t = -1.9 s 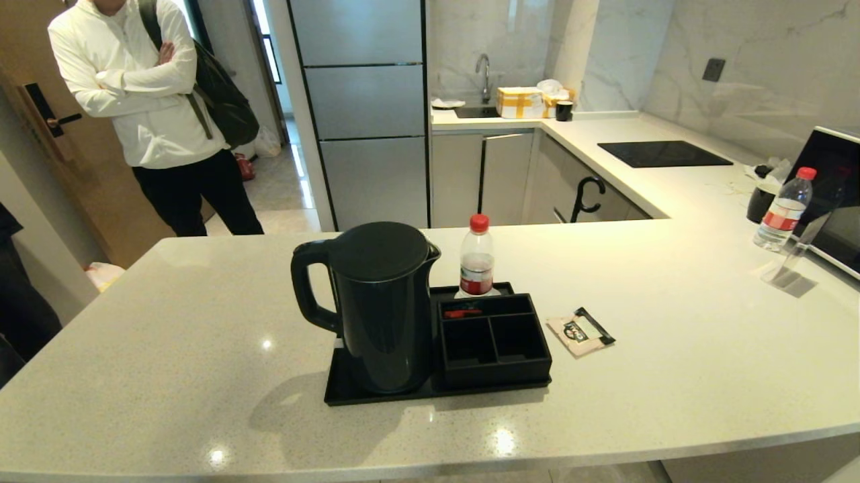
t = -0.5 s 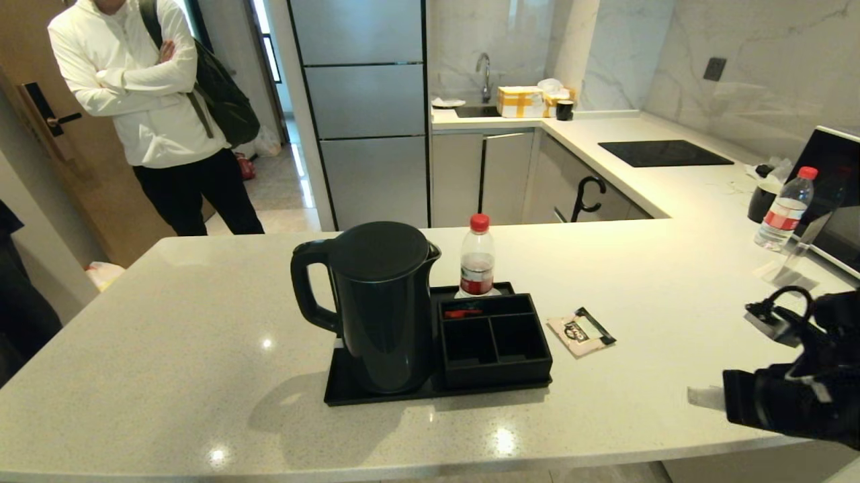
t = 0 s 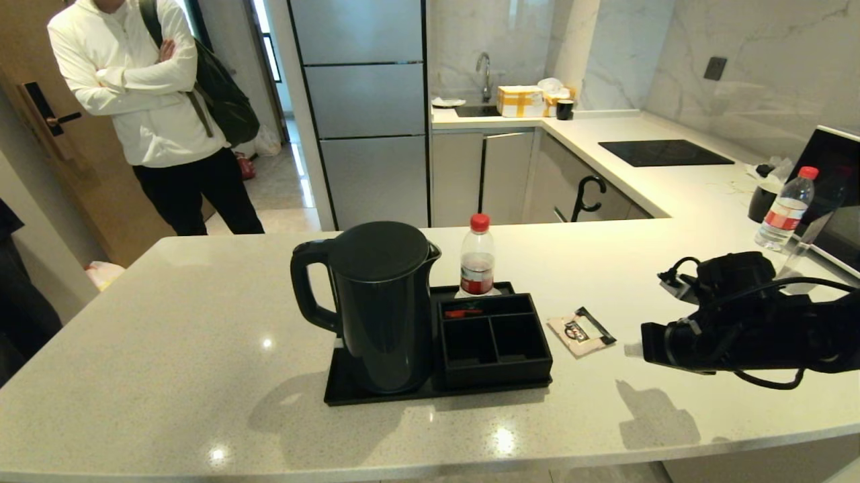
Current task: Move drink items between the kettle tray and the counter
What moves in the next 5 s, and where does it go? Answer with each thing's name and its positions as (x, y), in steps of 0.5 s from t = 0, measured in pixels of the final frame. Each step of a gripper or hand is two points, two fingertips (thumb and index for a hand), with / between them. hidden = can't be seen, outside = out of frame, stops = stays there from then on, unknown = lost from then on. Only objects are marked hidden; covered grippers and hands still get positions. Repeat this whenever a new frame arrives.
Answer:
pink tea bag packet: (580, 333) (580, 333) (580, 333) (580, 333) (580, 333) (580, 333) (580, 333) (577, 331) (576, 328) (583, 318) (588, 310)
human hand on the left: (164, 44)/(172, 40) (164, 44)/(173, 40) (165, 45)/(174, 41) (169, 43)/(179, 40) (174, 38)/(187, 39) (177, 43)/(188, 46) (180, 48)/(189, 53) stops
human hand on the right: outside outside outside (97, 58)/(87, 63) (115, 30)/(98, 38) (203, 19)/(195, 27) (291, 7)/(292, 17) (286, 74)/(293, 84) (272, 133)/(281, 142) (269, 137)/(277, 146) (260, 137)/(267, 145)
robot's right gripper: (624, 354)/(625, 354) (606, 348)/(607, 349) (603, 350)/(604, 350) (595, 344)/(620, 347) (581, 329)/(623, 332) (568, 331)/(614, 331) (564, 340)/(613, 337) (553, 339)/(602, 335) (564, 341)/(588, 339) (576, 343)/(578, 343) (598, 311)/(600, 311)

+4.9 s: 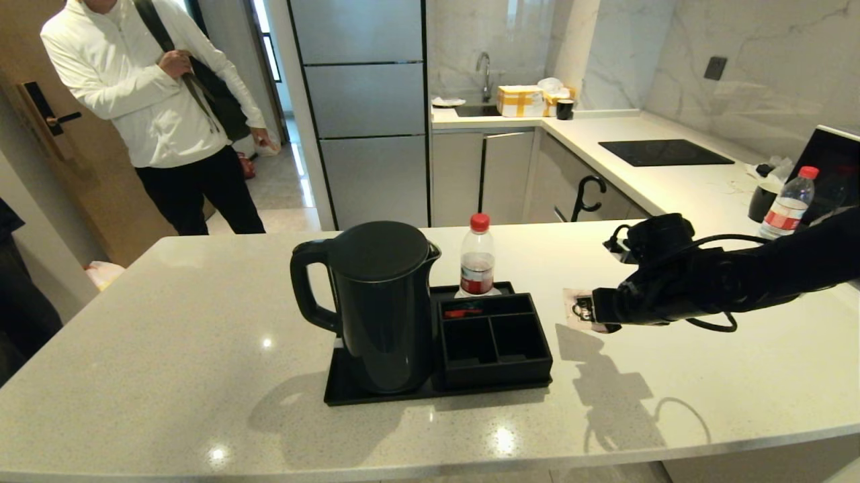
pink tea bag packet: (590, 310) (573, 311) (555, 312) (540, 314) (531, 321) (524, 320) (518, 331) (515, 341) stops
human hand on the left: (181, 52)/(189, 56) (181, 51)/(191, 54) (180, 49)/(192, 53) (178, 50)/(191, 53) (166, 60)/(176, 63) (158, 63)/(167, 65) (159, 46)/(168, 45) (162, 36)/(170, 32) stops
human hand on the right: (266, 141)/(274, 149) (220, 114)/(221, 122) (173, 87)/(168, 95) (134, 62)/(124, 71) (127, 46)/(118, 56) (123, 42)/(116, 53) outside outside (101, 67)/(96, 72) stops
robot's right gripper: (595, 316)/(596, 316) (586, 302)/(588, 302) (565, 310)/(566, 310) (547, 317)/(549, 317) (540, 329)/(542, 328) (533, 327)/(535, 327) (516, 327)/(549, 318) (509, 316)/(563, 303) (589, 273)/(648, 269) (756, 254)/(759, 254) outside

